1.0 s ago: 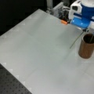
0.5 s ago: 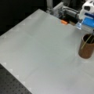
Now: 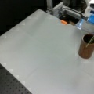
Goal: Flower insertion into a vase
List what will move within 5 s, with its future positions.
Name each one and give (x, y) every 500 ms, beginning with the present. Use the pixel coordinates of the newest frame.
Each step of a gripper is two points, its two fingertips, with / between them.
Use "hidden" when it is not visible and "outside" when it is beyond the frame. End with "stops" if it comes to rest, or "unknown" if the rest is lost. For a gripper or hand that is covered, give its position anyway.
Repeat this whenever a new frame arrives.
red flower with green stem: (92, 37) (92, 32) (92, 26) (92, 22) (92, 21) (92, 26) (92, 29) (92, 28) (92, 28) (92, 29) (92, 30)

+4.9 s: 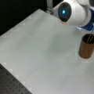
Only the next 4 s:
red flower with green stem: (92, 30) (92, 30) (92, 31) (90, 30) (84, 28) (82, 25) (82, 25) stops
gripper: outside outside outside (90, 30)/outside (83, 25)/outside (71, 17)/(82, 25) (59, 16)/(69, 24) (49, 23)/(60, 31) (36, 31)/(47, 39)

